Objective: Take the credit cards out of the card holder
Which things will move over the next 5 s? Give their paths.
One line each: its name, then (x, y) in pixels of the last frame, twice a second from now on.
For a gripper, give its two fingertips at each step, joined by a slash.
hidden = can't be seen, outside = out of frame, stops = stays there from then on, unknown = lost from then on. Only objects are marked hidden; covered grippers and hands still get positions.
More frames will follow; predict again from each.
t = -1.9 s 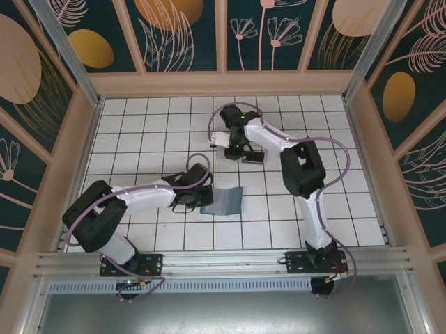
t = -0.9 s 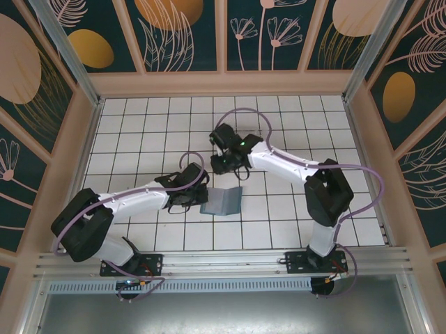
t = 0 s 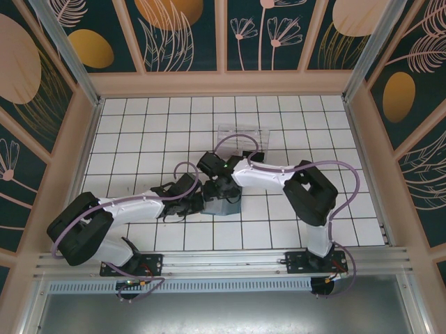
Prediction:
robot's left gripper: (201, 204)/(202, 203) (201, 203)/(203, 203) (203, 202)/(204, 201) (207, 198)/(208, 198) (207, 199)/(209, 199) (209, 198)/(210, 198) (217, 195)/(218, 195) (230, 198)/(233, 198) (219, 197)/(221, 196) (206, 200)/(207, 200) (206, 200)/(207, 200)
robot's right gripper: (209, 196)/(223, 193) (211, 196)/(222, 193) (216, 195)/(221, 194) (214, 197)/(219, 196) (215, 199)/(219, 199) (212, 195)/(220, 193) (230, 178)/(239, 177) (235, 179)/(244, 179) (222, 182)/(230, 183) (212, 191)/(217, 192) (216, 200)/(219, 202)

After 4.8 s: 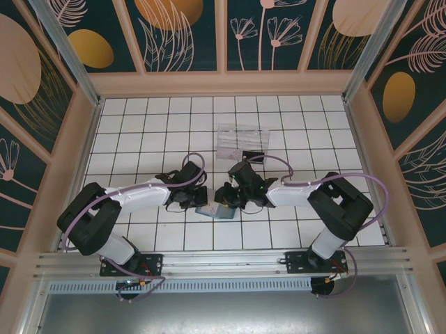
pale pink credit card: (212, 202) (213, 202) (214, 202) (216, 202) (216, 202) (218, 202) (223, 201) (233, 199) (233, 184) (231, 166) (229, 151)
robot's right gripper: (214, 199)/(217, 200) (217, 201)/(220, 202) (218, 201)/(221, 202) (221, 201)/(223, 202) (220, 200)/(222, 201) (221, 198)/(223, 199) (228, 197)/(228, 197) (236, 196)/(237, 196) (245, 174)/(245, 174) (242, 161)/(242, 161) (231, 144)/(231, 143)

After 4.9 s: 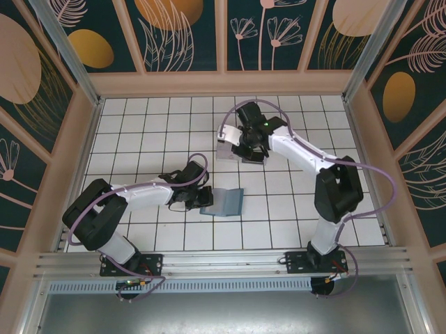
robot's left gripper: (212, 201)/(213, 200) (212, 201)/(213, 200) (212, 201)/(213, 200) (212, 201)/(213, 200) (212, 201)/(213, 200) (212, 201)/(213, 200) (210, 199)/(211, 198) (208, 194)/(209, 194) (205, 197)/(205, 197) (205, 200)/(206, 200) (203, 205)/(203, 205)
robot's right gripper: (233, 146)/(233, 146) (227, 142)/(227, 142) (228, 148)/(228, 147) (229, 150)/(229, 150) (227, 150)/(227, 148) (229, 142)/(230, 139) (224, 132)/(226, 128) (216, 161)/(219, 160) (216, 182)/(221, 181) (214, 193)/(224, 192) (206, 198)/(221, 196)

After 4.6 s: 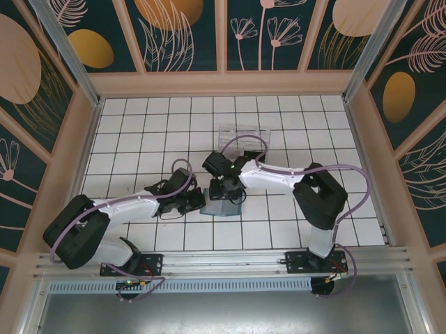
blue card holder: (222, 202) (222, 202) (222, 202) (228, 204) (234, 206) (236, 206) (235, 205) (232, 203) stops
robot's left gripper: (205, 201)/(206, 200) (203, 205)/(203, 205) (203, 205)/(203, 205) (203, 205)/(203, 205) (203, 204)/(203, 204) (206, 196)/(206, 196) (214, 185)/(214, 185) (206, 189)/(206, 189) (202, 189)/(203, 189) (207, 192)/(208, 192) (219, 186)/(219, 186)
robot's right gripper: (214, 196)/(224, 194) (206, 199)/(221, 196) (211, 200)/(223, 197) (216, 199)/(228, 196) (232, 203)/(245, 199) (243, 200)/(255, 197) (234, 199)/(245, 198) (222, 200)/(234, 199) (216, 195)/(221, 194) (223, 193)/(224, 193) (226, 193)/(227, 193)

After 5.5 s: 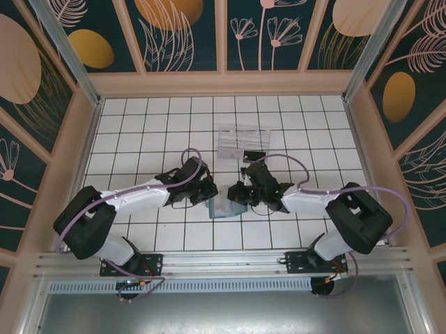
robot's left gripper: (218, 190)/(218, 190) (221, 196)/(221, 196) (233, 187)/(233, 187) (245, 198)/(246, 198) (240, 183)/(242, 183) (217, 197)/(218, 197) stops
robot's right gripper: (226, 194)/(227, 194) (225, 194)/(225, 194) (233, 179)/(240, 181) (253, 170)/(261, 173) (245, 173)/(253, 175) (227, 193)/(231, 194) (226, 198)/(229, 199) (228, 200)/(231, 201) (230, 200)/(234, 200) (234, 196)/(238, 197) (233, 200)/(237, 201)

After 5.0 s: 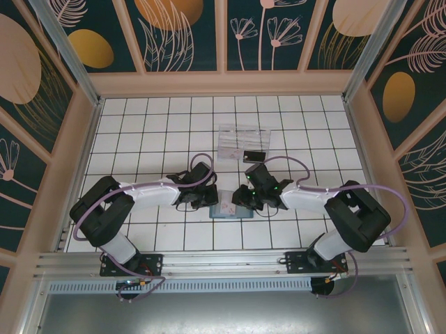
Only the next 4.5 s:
pale pink credit card: (228, 202) (226, 202) (226, 202) (226, 201) (228, 199) (235, 187) (243, 175) (241, 162) (233, 153) (229, 152)
robot's right gripper: (232, 200)/(237, 201) (227, 199)/(232, 201) (228, 199)/(230, 200) (231, 199)/(232, 200) (232, 198)/(232, 198) (240, 200)/(240, 200) (249, 178)/(249, 178) (242, 157)/(242, 157) (238, 152)/(238, 152) (232, 148)/(232, 148)

